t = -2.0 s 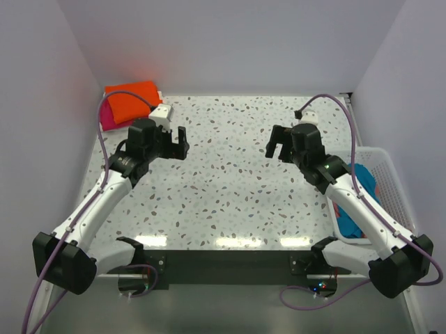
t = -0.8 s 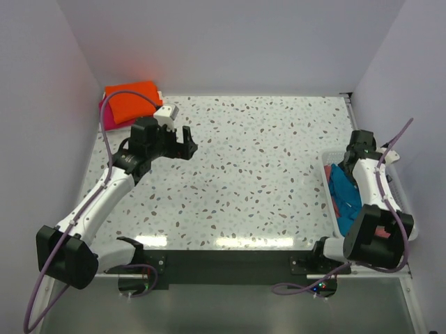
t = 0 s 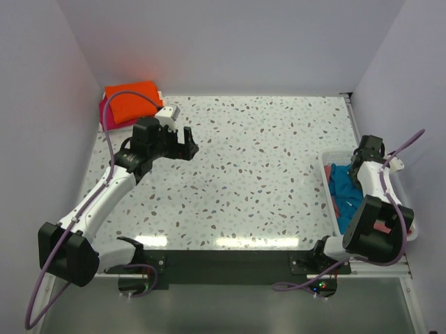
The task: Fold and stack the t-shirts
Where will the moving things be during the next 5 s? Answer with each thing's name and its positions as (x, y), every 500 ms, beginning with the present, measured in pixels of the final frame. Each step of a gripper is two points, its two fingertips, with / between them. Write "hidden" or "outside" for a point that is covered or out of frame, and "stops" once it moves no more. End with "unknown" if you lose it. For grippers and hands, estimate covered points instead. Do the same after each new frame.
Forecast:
blue t-shirt: (352, 198) (350, 196) (339, 176) (272, 127) (218, 143) (239, 154) stops
robot's left gripper: (176, 144)/(198, 148) (177, 144)/(198, 148) (177, 144)/(198, 148) (174, 143)/(196, 146) (163, 138)/(187, 136) (177, 166)/(197, 161) (179, 167)/(194, 160) (180, 165)/(193, 160) (187, 162)/(190, 161) (186, 148)/(187, 147) (179, 140)/(180, 140)
robot's right gripper: (358, 184)/(358, 184) (361, 164)/(361, 164) (337, 129)/(337, 129) (248, 102)/(248, 102) (235, 114)/(236, 114) (266, 159)/(281, 162) (251, 166)/(264, 168) (250, 170)/(255, 170) (254, 167)/(254, 167) (262, 153)/(262, 153) (272, 144)/(272, 144)

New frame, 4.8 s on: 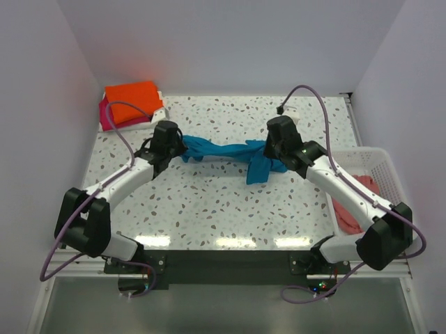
blue t-shirt: (240, 155) (239, 149) (237, 147) (236, 159) (236, 163) (236, 163) (237, 163) (237, 156) (233, 137) (231, 134) (224, 148)
robot's left gripper: (183, 144)/(183, 143) (175, 134)/(176, 134) (171, 132)/(172, 132) (167, 148)/(177, 144) (180, 169)/(188, 166) (176, 181)/(189, 177) (181, 179)/(181, 179) (170, 152)/(170, 152) (167, 135)/(167, 135) (151, 111)/(151, 111) (161, 146)/(171, 140)
robot's right gripper: (268, 147)/(268, 147) (279, 140)/(279, 140) (286, 134)/(286, 134) (282, 137)/(282, 137) (281, 143)/(281, 143) (279, 142)/(279, 142) (278, 144)/(278, 144) (292, 133)/(292, 133) (280, 109)/(280, 109) (298, 90)/(298, 90) (273, 138)/(273, 138)

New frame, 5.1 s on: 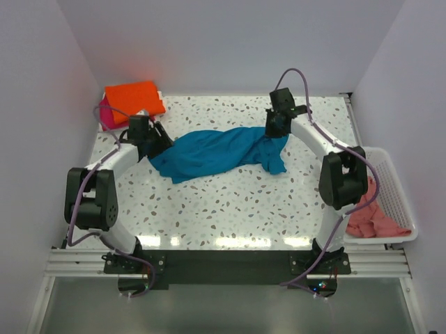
robot's left gripper: (162, 151)/(174, 144) (163, 181)/(172, 176) (168, 182)/(175, 178) (174, 179)/(178, 177) (175, 171)/(175, 171) (153, 159)/(153, 159) (149, 161)/(149, 161) (150, 159)/(150, 159) stops
robot's right gripper: (269, 136)/(269, 136) (272, 142)/(272, 142) (272, 143)/(272, 143) (272, 142)/(272, 142) (273, 144)/(273, 144) (280, 160)/(280, 160) (245, 189)/(245, 189) (273, 183)/(280, 184) (268, 193)/(277, 194) (266, 184)/(278, 186) (267, 177)/(278, 180)

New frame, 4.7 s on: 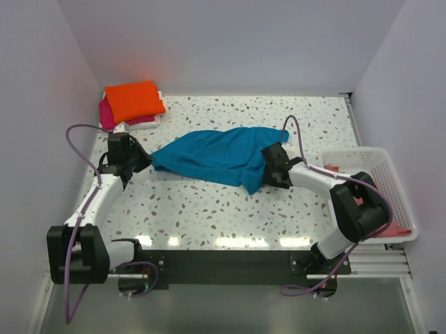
blue t-shirt: (224, 156) (224, 156) (226, 156) (239, 152) (241, 153) (228, 133) (225, 82) (231, 88) (229, 144) (229, 154) (229, 151)
robot's left gripper: (152, 159)/(152, 159) (152, 159)/(152, 159) (150, 157)/(150, 157) (141, 151)/(141, 151) (108, 101)/(108, 101) (149, 63)/(149, 63) (132, 14)/(132, 14) (153, 126)/(153, 126) (146, 176)/(146, 176) (146, 165)/(146, 165) (148, 154)/(148, 154)
robot's right gripper: (268, 181)/(279, 184) (268, 176)/(274, 178) (286, 178)/(286, 178) (302, 147)/(302, 147) (353, 85)/(353, 85) (285, 51)/(285, 51) (320, 5)/(320, 5) (295, 136)/(295, 136) (291, 195)/(291, 195) (290, 175)/(290, 175) (287, 162)/(287, 162)

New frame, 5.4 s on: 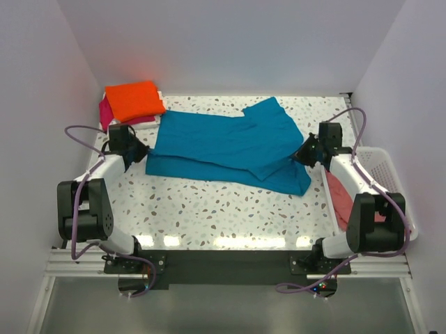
robot's left gripper: (149, 150)/(149, 150) (153, 147)/(153, 147) (150, 143)/(157, 136) (166, 146)/(173, 141) (167, 163)/(172, 159) (167, 163)/(172, 159) (166, 163)/(171, 159) (164, 171)/(169, 167) stops
robot's right gripper: (291, 157)/(291, 157) (296, 160)/(296, 160) (290, 154)/(296, 161) (281, 156)/(291, 163) (262, 173)/(272, 177) (262, 173)/(266, 175) (263, 176)/(269, 179) (268, 181)/(275, 184) (263, 172)/(269, 175) (259, 176)/(266, 178) (260, 174)/(262, 175)

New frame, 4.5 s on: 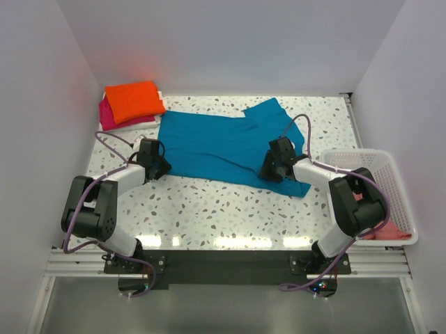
robot's right gripper: (259, 175)/(266, 178) (261, 175)/(262, 175) (260, 169)/(260, 169) (259, 171)/(263, 172) (260, 175)/(264, 176) (259, 177)/(263, 177) (261, 176)/(261, 176) (257, 159)/(257, 159) (265, 150)/(265, 150) (258, 145)/(271, 145) (271, 158)/(271, 158)

